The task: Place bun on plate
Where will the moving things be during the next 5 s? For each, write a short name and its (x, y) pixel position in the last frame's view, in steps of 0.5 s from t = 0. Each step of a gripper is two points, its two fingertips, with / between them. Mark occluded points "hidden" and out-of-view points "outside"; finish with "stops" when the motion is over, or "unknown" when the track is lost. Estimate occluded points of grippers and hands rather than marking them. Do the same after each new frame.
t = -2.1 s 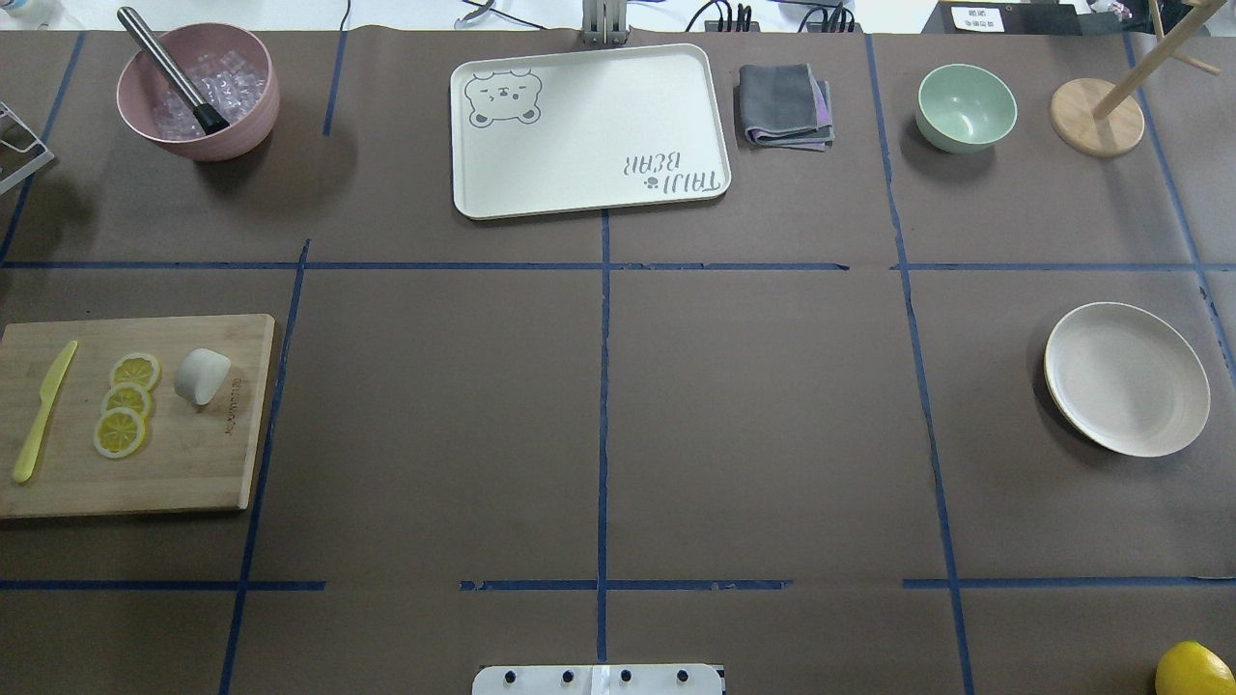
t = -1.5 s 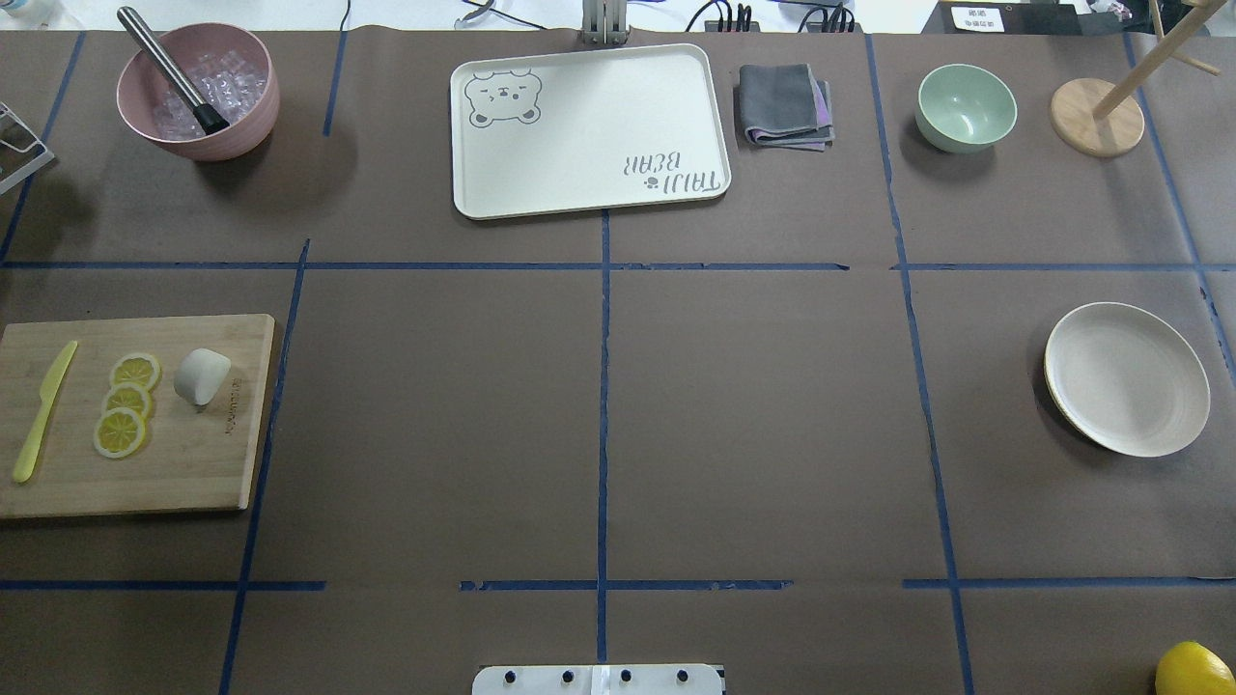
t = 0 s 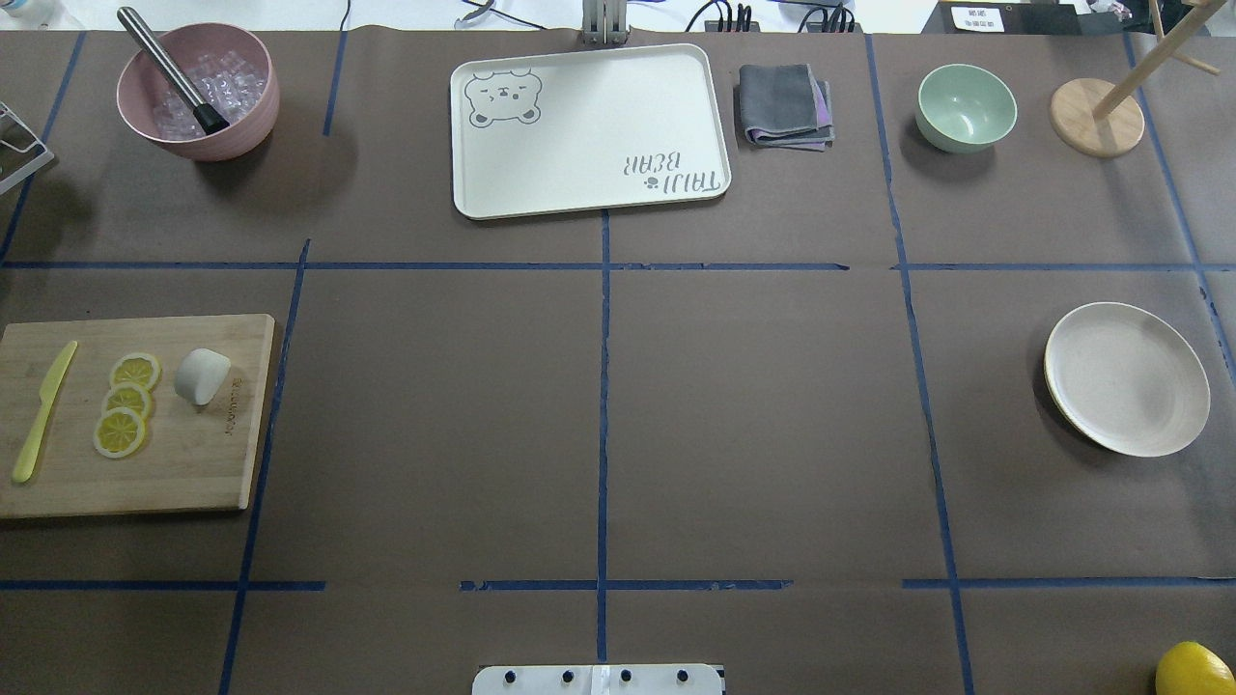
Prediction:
round cream plate: (1126, 378) (1126, 378) (1126, 378) (1125, 378) (1116, 376) (1035, 345) (866, 288) (686, 318) (603, 357) stops
robot's right gripper: outside (1198, 364)/outside (1172, 375)/(1228, 373) (1167, 385)/(1216, 383) (1169, 375)/(1182, 375) (1130, 343)/(1133, 343) (936, 291)/(938, 292) (720, 336)/(723, 337) (676, 370)/(679, 371) (672, 377)/(680, 379) (680, 330)/(736, 351)

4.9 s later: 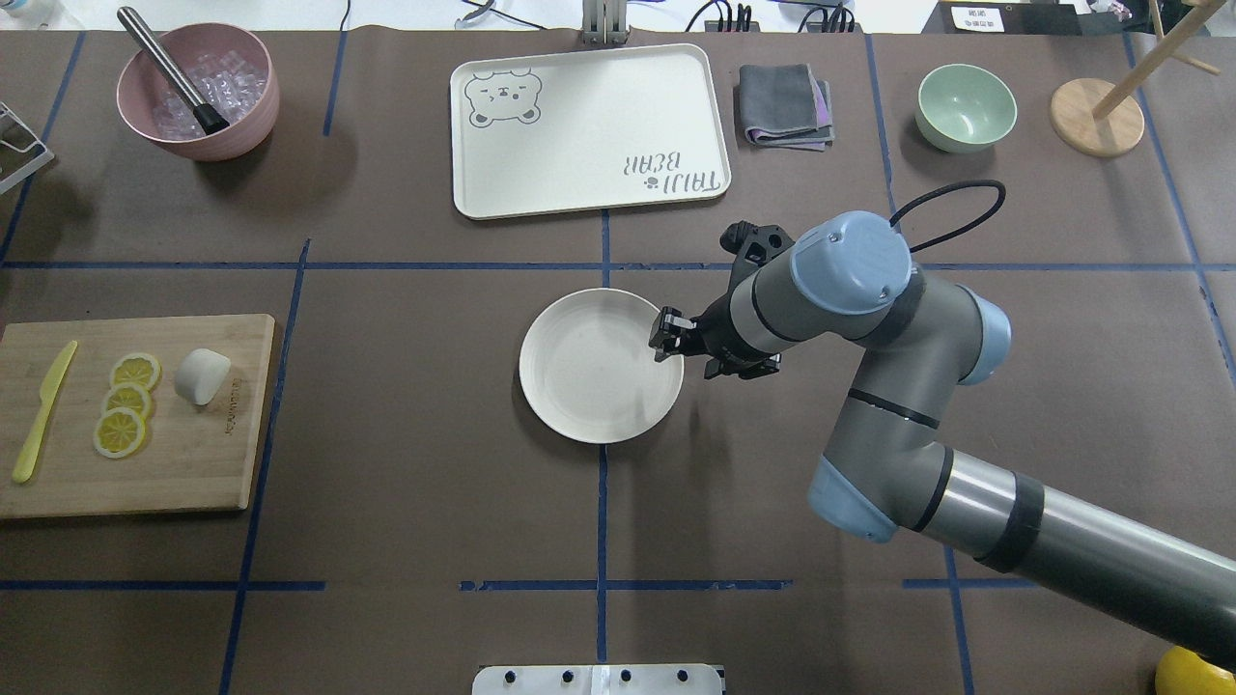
white bun: (201, 376) (201, 376) (201, 376) (201, 376) (201, 376) (201, 376) (201, 376) (204, 376) (232, 361) (332, 344) (429, 351)
robot's left gripper: outside outside (50, 333)/(114, 360) (135, 339)/(196, 368) (155, 353)/(216, 383) (175, 370)/(234, 398) (183, 371)/(237, 397) (191, 367)/(229, 386) (220, 365)/(230, 369) (339, 330)/(350, 332) (520, 381)/(534, 381)
robot's right gripper: (664, 354)/(706, 368) (791, 258)/(859, 293) (1024, 251)/(1092, 272) (1182, 309)/outside outside stops

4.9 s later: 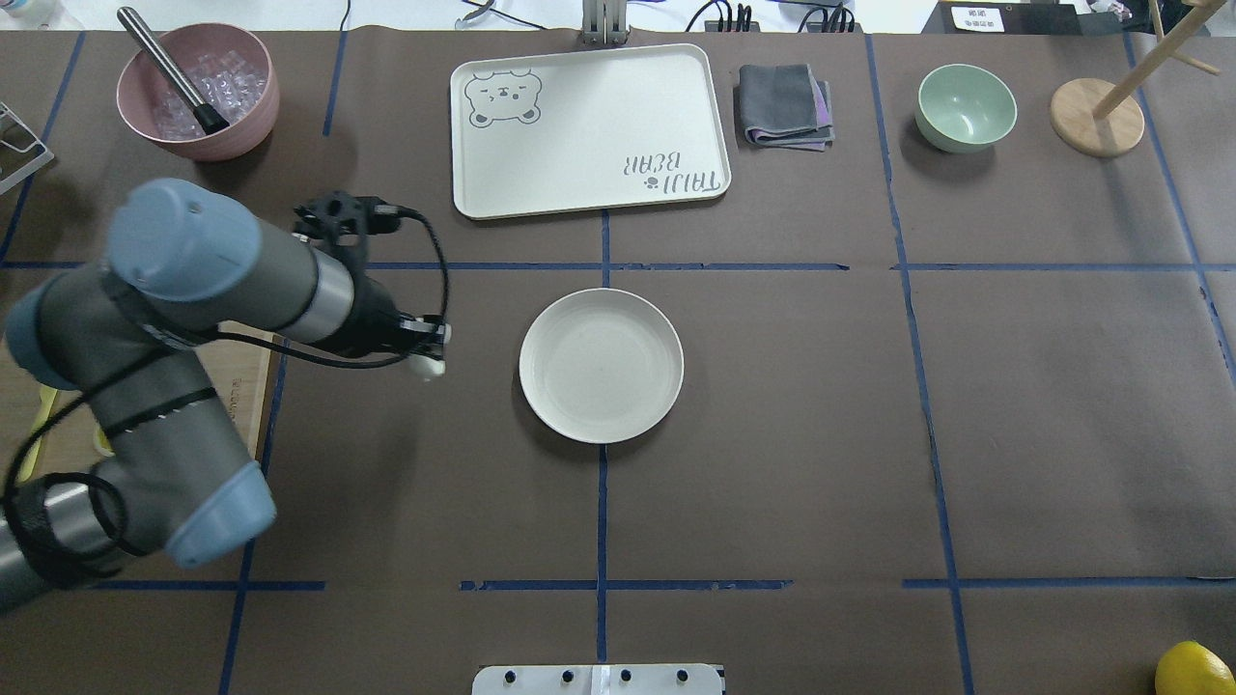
white bun: (429, 351) hidden hidden hidden hidden hidden (608, 380) stops
robot's left gripper: (471, 362)/(485, 363) (588, 397)/(602, 397) (611, 384)/(625, 384) (604, 382)/(624, 382) (597, 380)/(622, 380) (572, 371)/(642, 371) (492, 340)/(571, 345) (268, 291)/(349, 311) outside/(41, 267) outside outside

